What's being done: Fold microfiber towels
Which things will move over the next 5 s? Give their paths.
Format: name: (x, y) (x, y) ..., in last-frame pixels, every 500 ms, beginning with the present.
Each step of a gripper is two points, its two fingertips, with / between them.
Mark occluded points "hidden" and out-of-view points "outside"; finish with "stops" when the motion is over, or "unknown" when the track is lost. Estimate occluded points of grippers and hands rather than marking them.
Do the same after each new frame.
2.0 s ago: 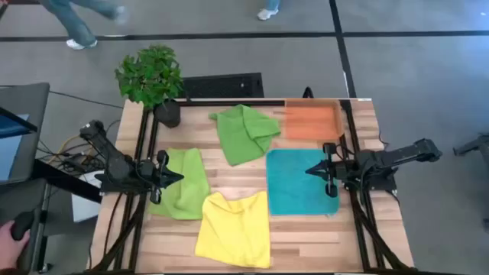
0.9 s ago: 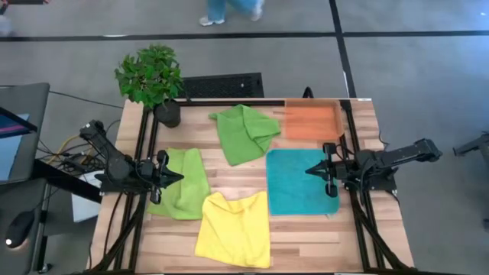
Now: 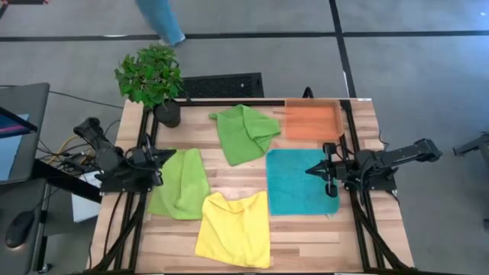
robot's left gripper: (177, 151)/(177, 151) (184, 160)/(184, 160) (186, 166)/(186, 166) (190, 161)/(190, 161) (208, 157)/(208, 157) (220, 153)/(220, 154) (222, 153)/(224, 159) (232, 159)/(233, 165) (230, 156)/(232, 160) (232, 159)/(232, 159) (230, 156)/(230, 156)
robot's right gripper: (306, 173)/(306, 171) (306, 173)/(306, 171) (306, 172)/(306, 170) (308, 170)/(308, 168) (311, 164)/(311, 163) (308, 156)/(308, 156) (305, 158)/(305, 157) (305, 157)/(305, 157) (305, 158)/(305, 157) (305, 158)/(305, 157) (297, 159)/(297, 158)

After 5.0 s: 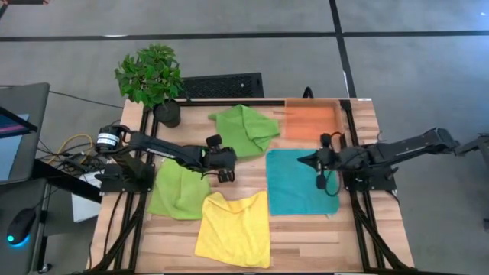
darker green microfiber towel: (244, 132) (244, 133) (244, 135) (243, 135) (243, 137) (242, 139) (241, 141) (239, 144) stops
robot's left gripper: (230, 156)/(230, 156) (237, 154)/(237, 154) (240, 152)/(240, 152) (240, 152)/(240, 152) (238, 154)/(238, 154) (233, 145)/(233, 145) (230, 142)/(230, 142) (225, 145)/(225, 145) (226, 146)/(226, 146) (228, 145)/(228, 145) (231, 141)/(231, 141)
robot's right gripper: (297, 159)/(297, 158) (286, 154)/(287, 150) (270, 159)/(270, 154) (257, 159)/(257, 154) (260, 158)/(260, 153) (260, 158)/(260, 153) (260, 155)/(260, 151) (254, 157)/(253, 152) (249, 157)/(248, 152) stops

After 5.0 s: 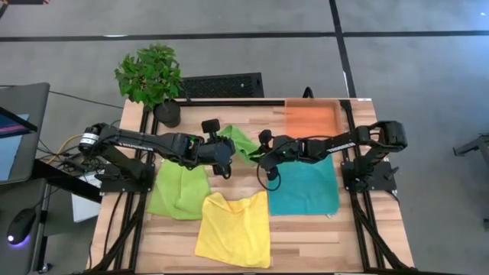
darker green microfiber towel: (238, 145) (240, 144) (245, 134) (246, 121) (248, 120) (249, 136) (244, 145) stops
robot's left gripper: (231, 141)/(231, 141) (230, 139)/(230, 139) (225, 120)/(225, 120) (221, 97)/(221, 97) (218, 108)/(218, 108) (209, 137)/(209, 137) (213, 154)/(213, 154) (228, 164)/(228, 164) (232, 174)/(232, 175) (234, 168)/(235, 175) (240, 165)/(241, 171)
robot's right gripper: (250, 159)/(249, 154) (253, 144)/(253, 144) (266, 120)/(266, 120) (269, 99)/(269, 99) (266, 114)/(266, 114) (263, 146)/(263, 145) (259, 154)/(259, 154) (259, 154)/(259, 154) (259, 154)/(259, 154) (257, 153)/(257, 153) (258, 147)/(258, 147)

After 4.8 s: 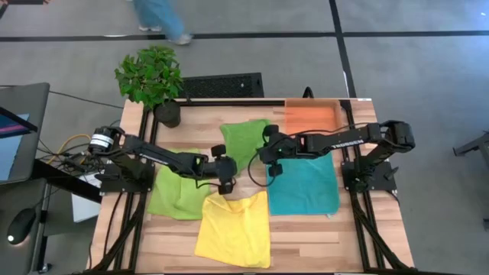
robot's left gripper: (236, 165)/(237, 171) (240, 158)/(242, 164) (240, 156)/(244, 161) (232, 158)/(236, 163) (229, 161)/(232, 166) (223, 165)/(227, 169) (225, 168)/(226, 173) (225, 162)/(227, 167) (226, 161)/(226, 162) (223, 158)/(223, 158) (216, 174)/(216, 174)
robot's right gripper: (257, 150)/(257, 149) (257, 147)/(257, 146) (256, 146)/(256, 145) (256, 144)/(256, 143) (255, 143)/(255, 143) (255, 143)/(255, 143) (254, 140)/(254, 140) (255, 137)/(255, 136) (255, 137)/(255, 136) (262, 145)/(262, 144) (266, 161)/(265, 154)

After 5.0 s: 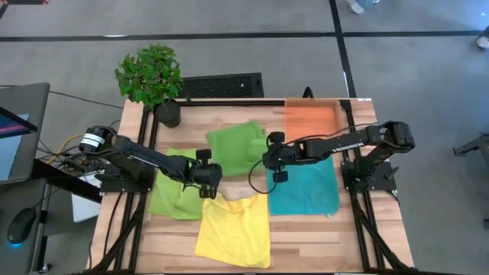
robot's left gripper: (216, 174)/(216, 174) (214, 176)/(214, 176) (214, 176)/(214, 176) (214, 176)/(214, 176) (214, 176)/(214, 176) (214, 176)/(214, 176) (214, 176)/(214, 176) (214, 176)/(214, 176) (214, 179)/(214, 179) (218, 174)/(218, 174) (209, 161)/(209, 161)
robot's right gripper: (266, 161)/(265, 154) (260, 159)/(258, 149) (257, 149)/(256, 140) (251, 149)/(250, 142) (255, 149)/(253, 142) (256, 148)/(255, 142) (256, 145)/(256, 143) (261, 149)/(261, 149) (271, 157)/(271, 157) (271, 148)/(271, 148) (262, 137)/(262, 137)

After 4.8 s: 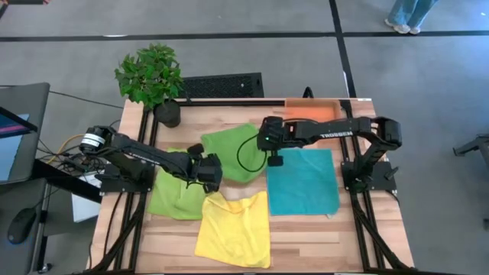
darker green microfiber towel: (235, 154) (234, 151) (233, 149) (232, 151) (232, 158) (232, 160) (230, 153) (228, 151) (227, 155) (228, 162) (231, 169)
robot's left gripper: (212, 165)/(212, 165) (206, 155)/(206, 155) (208, 159)/(208, 159) (209, 177)/(209, 177) (209, 184)/(209, 184) (210, 177)/(210, 177) (203, 163)/(203, 163) (196, 157)/(196, 157) (209, 170)/(209, 170) (208, 189)/(208, 189) (205, 196)/(205, 196)
robot's right gripper: (265, 142)/(265, 142) (260, 129)/(260, 129) (262, 127)/(262, 127) (271, 144)/(271, 144) (275, 160)/(275, 159) (264, 152)/(264, 152) (256, 136)/(256, 136) (249, 125)/(249, 125) (257, 135)/(257, 135) (266, 160)/(266, 160) (279, 171)/(278, 171)

